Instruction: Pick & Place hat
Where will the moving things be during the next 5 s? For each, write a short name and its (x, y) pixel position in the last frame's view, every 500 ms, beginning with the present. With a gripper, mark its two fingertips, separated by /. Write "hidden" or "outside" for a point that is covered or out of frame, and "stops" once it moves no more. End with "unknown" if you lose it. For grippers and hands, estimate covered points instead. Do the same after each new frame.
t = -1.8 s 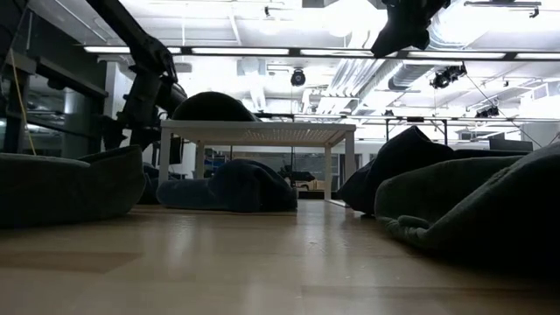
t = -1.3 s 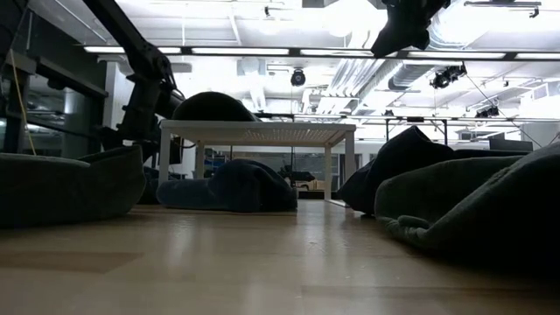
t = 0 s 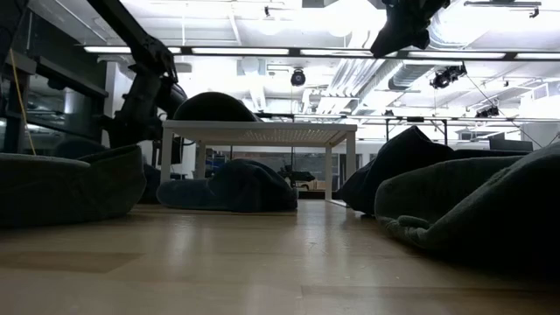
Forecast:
blue baseball cap: (111, 170) (110, 142) (143, 97) (156, 71) (235, 26) (251, 4) (254, 1) hidden hidden hidden hidden
robot's left gripper: (119, 159)/(120, 159) (125, 122)/(125, 122) (144, 76)/(145, 76) (154, 52)/(154, 52) (213, 11)/(214, 11) outside outside outside outside outside outside
robot's right gripper: (371, 52)/(373, 57) (369, 51)/(372, 56) (368, 50)/(371, 54) (352, 27)/(353, 32) (340, 6)/(342, 9) (343, 12)/(342, 6) outside outside outside outside outside

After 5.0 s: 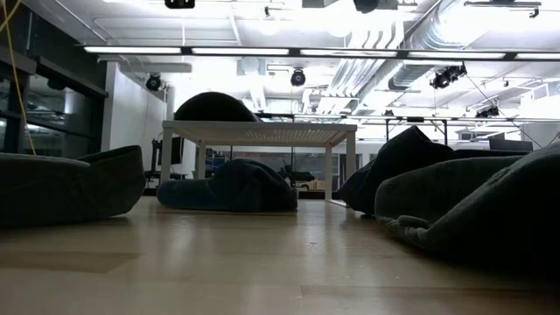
blue baseball cap: hidden (351, 2) (338, 3) (327, 3) (307, 3) (289, 11) (291, 24) (307, 40) (319, 56) (311, 68) (303, 80)
robot's right gripper: outside outside outside outside outside outside outside (329, 4)/(329, 4) (329, 11)/(329, 11) (324, 30)/(324, 30) (314, 53)/(314, 53)

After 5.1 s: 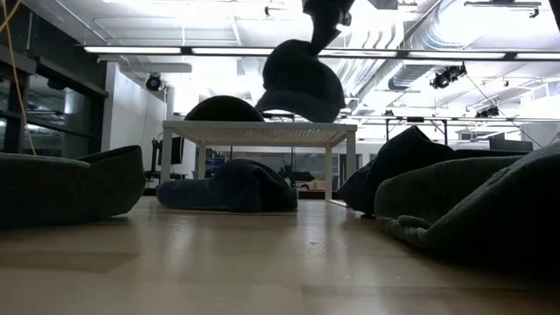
blue baseball cap: (302, 82) (298, 93) (297, 100) (297, 103) (300, 105) (300, 106) (300, 106) (300, 107) (300, 108) (302, 106) (304, 102)
robot's right gripper: (312, 58)/(312, 58) (308, 77)/(308, 77) (309, 96)/(309, 96) (312, 85)/(313, 83) (301, 59)/(304, 58) (290, 46)/(293, 45) (290, 89)/(296, 80) (294, 105)/(300, 97) (296, 104)/(299, 100) (311, 105)/(312, 102) (309, 85)/(310, 84)

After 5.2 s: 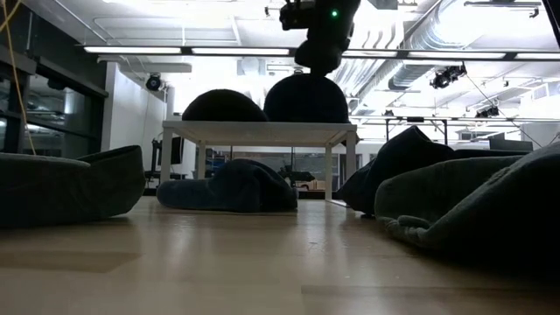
dark green baseball cap: (224, 108) (222, 108) (217, 107) (211, 107) stops
white metal shelf rack: (260, 156) (255, 156) (249, 156) stops
robot's right gripper: (314, 85)/(314, 85) (307, 92)/(308, 91) (305, 96)/(305, 94) (295, 104)/(295, 100) (293, 97)/(293, 93) (291, 91)/(292, 87) (286, 74)/(290, 72) (307, 27)/(317, 33) (321, 16)/(330, 28) (333, 3)/(340, 19) (353, 23)/(363, 38)

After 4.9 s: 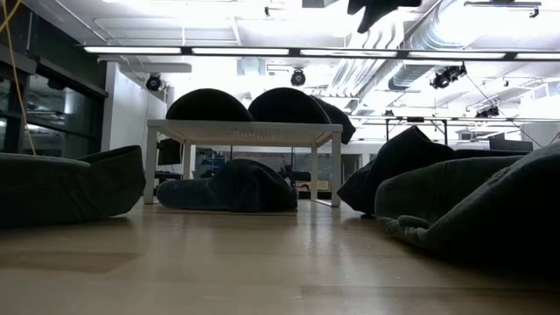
dark navy baseball cap: (424, 172) (424, 172) (424, 172) (424, 172) (425, 174) (431, 182) (437, 157) (428, 104) (391, 45) (345, 2) hidden
robot's right gripper: (352, 17)/(361, 33) (365, 42)/(384, 63) (351, 108)/(377, 121) (379, 141)/(405, 141) (376, 142)/(401, 141) (423, 187)/(442, 181) (427, 163)/(428, 163) (419, 43)/(420, 43) outside outside outside

